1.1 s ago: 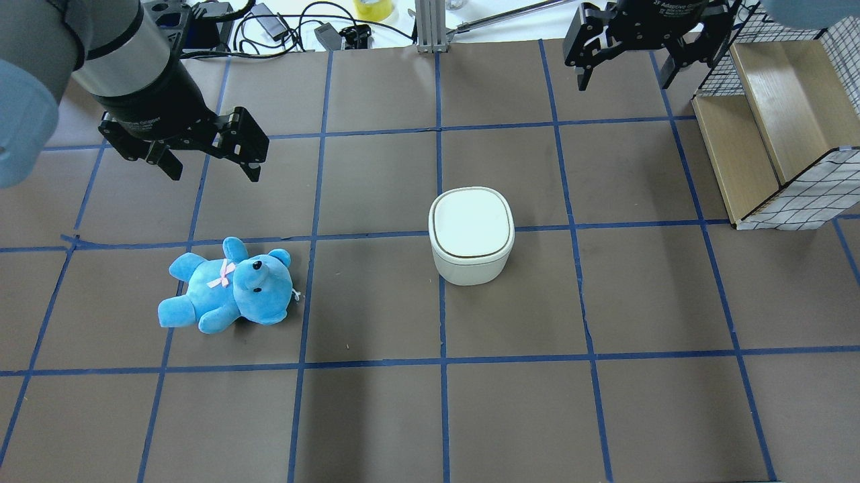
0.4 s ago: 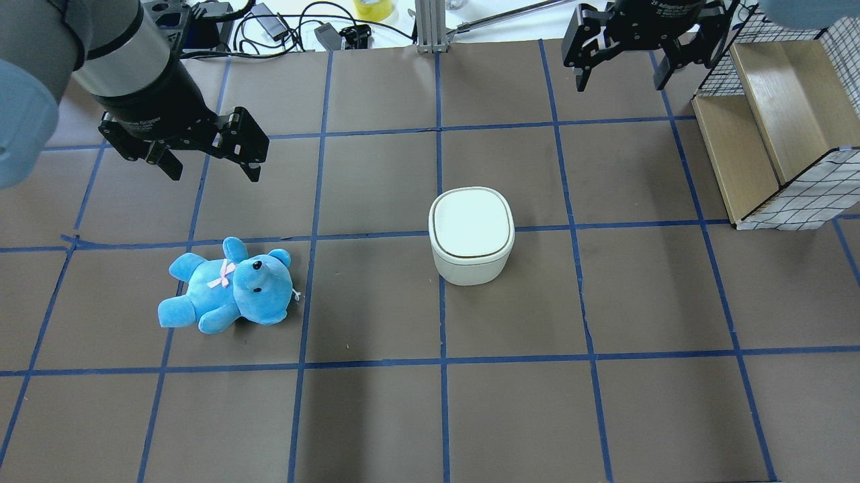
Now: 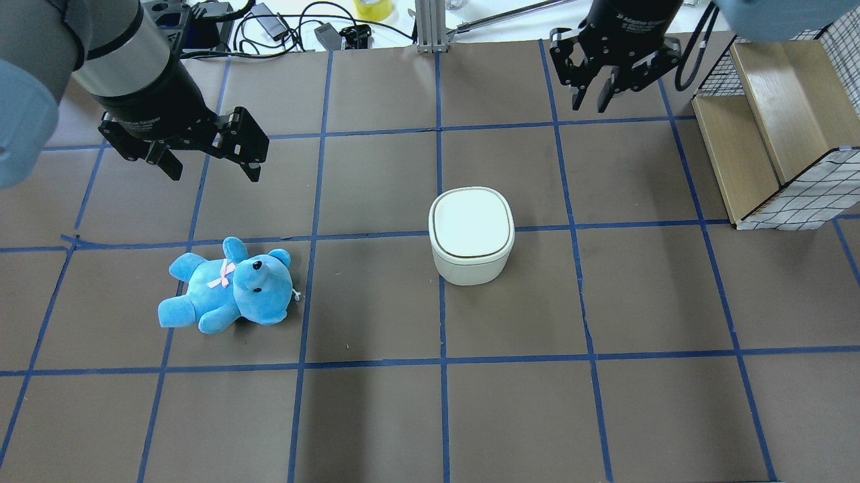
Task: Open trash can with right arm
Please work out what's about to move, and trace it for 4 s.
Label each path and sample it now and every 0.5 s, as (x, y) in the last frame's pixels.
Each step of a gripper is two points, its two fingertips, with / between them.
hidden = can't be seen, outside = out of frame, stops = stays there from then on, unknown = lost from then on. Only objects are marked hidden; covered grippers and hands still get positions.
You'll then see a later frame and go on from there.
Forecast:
robot's right gripper: (572, 103)/(605, 106) (517, 156)/(517, 156) (502, 204)/(502, 204) (500, 221)/(500, 221) (500, 224)/(501, 224) (501, 169)/(542, 169) (528, 107)/(600, 106) (566, 92)/(639, 89) (579, 92)/(652, 89)

